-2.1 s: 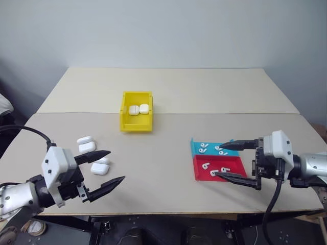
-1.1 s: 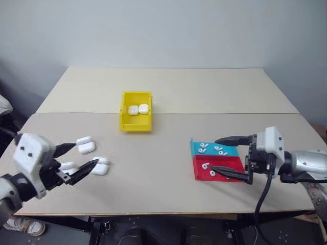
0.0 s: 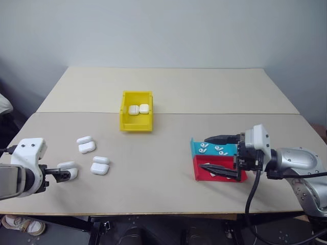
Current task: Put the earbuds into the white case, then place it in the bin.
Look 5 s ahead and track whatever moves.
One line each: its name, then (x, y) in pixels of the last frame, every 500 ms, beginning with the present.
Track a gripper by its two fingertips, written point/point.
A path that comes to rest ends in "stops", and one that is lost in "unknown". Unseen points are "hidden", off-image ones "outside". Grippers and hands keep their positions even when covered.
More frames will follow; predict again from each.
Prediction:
white earbud charging case: (67, 171) (67, 171) (68, 171) (69, 170) (68, 169) (87, 126) (134, 107) (158, 118) (164, 126) (167, 130) (168, 131)
left gripper: (45, 172)/(70, 176) (54, 170)/(79, 170) (59, 171)/(83, 170) (61, 173)/(85, 171) (61, 173)/(80, 171) (81, 131)/(99, 133) (130, 108)/(145, 120) (155, 117)/(167, 136) (162, 124)/(174, 143) (165, 129)/(178, 147) (165, 129)/(178, 148)
right gripper: (204, 140)/(199, 165) (204, 140)/(198, 164) (203, 139)/(196, 163) (203, 137)/(195, 161) (202, 138)/(194, 162) (201, 138)/(192, 161) (203, 139)/(197, 163) (210, 149)/(208, 172) (215, 158)/(213, 176) (216, 164)/(215, 178) (214, 168)/(214, 177)

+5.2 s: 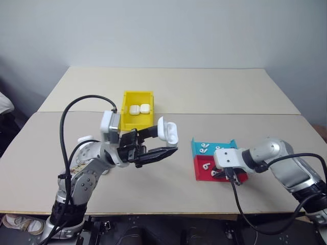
white earbud charging case: (168, 132) (174, 127) (182, 126) (184, 127) (181, 128) (176, 127) (172, 126) (169, 126) stops
white earbud: (215, 173) (203, 119) (189, 109) (187, 116) (184, 122) (179, 122) (174, 121) (171, 121) stops
left gripper: (166, 130)/(178, 149) (172, 126)/(184, 144) (180, 124)/(191, 143) (181, 125)/(191, 144) (179, 126)/(189, 144) (174, 125)/(185, 143) (170, 124)/(181, 142) (168, 124)/(179, 141) stops
right gripper: (213, 169)/(213, 176) (202, 116)/(198, 122) (188, 106)/(183, 112) (186, 111)/(182, 119) (191, 115)/(186, 128) (195, 125)/(194, 136) (200, 136)/(201, 144) (200, 142)/(203, 149) (197, 145)/(200, 151) stops

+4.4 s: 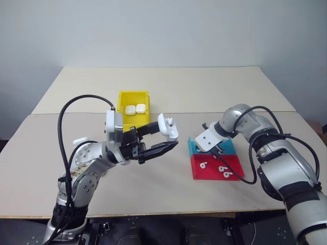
white earbud charging case: (168, 127) (168, 127) (167, 127) (167, 128) (166, 126) (164, 123) (164, 124) (164, 125) (163, 127) (165, 125) (172, 121)
white earbud: (170, 122) (170, 122) (169, 122) (169, 123) (168, 121) (166, 118) (166, 119) (166, 120) (166, 121) (167, 120) (174, 116)
white earbud: hidden hidden hidden hidden hidden (218, 148) (216, 147) (216, 146) (215, 146) (208, 120) (194, 112)
white earbud: (200, 149) hidden hidden hidden (194, 131) (196, 132) stops
white earbud: (199, 146) hidden hidden hidden hidden (216, 137) hidden hidden hidden (218, 138) hidden
left gripper: (167, 125)/(178, 142) (166, 125)/(178, 142) (166, 126)/(178, 143) (166, 126)/(178, 143) (164, 124)/(176, 141) (163, 121)/(175, 138) (162, 122)/(175, 139) (162, 124)/(174, 140) (162, 125)/(174, 141) (163, 123)/(175, 139) (170, 120)/(182, 136)
right gripper: (197, 146)/(199, 151) (197, 147)/(199, 151) (197, 147)/(199, 151) (197, 148)/(199, 152) (201, 143)/(203, 149) (209, 136)/(212, 145) (212, 142)/(216, 150) (212, 143)/(215, 149) (213, 143)/(215, 148) (207, 117)/(206, 122) (195, 109)/(192, 114)

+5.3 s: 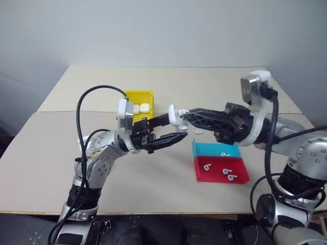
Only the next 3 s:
white earbud charging case: (178, 118) (180, 122) (179, 122) (182, 131) (189, 139) (170, 132) (143, 120)
white earbud: (180, 113) (182, 117) (181, 117) (184, 127) hidden hidden hidden
white earbud: (183, 114) (185, 122) (183, 126) (185, 135) hidden hidden hidden
left gripper: (177, 117)/(188, 134) (179, 121)/(190, 138) (178, 121)/(188, 137) (180, 129)/(189, 146) (186, 133)/(193, 151) (166, 127)/(176, 137) (136, 117)/(152, 117)
right gripper: (185, 111)/(182, 116) (186, 120)/(183, 126) (183, 119)/(181, 132) (195, 119)/(193, 124) (185, 129)/(183, 133) (191, 123)/(189, 125) (194, 109)/(193, 111)

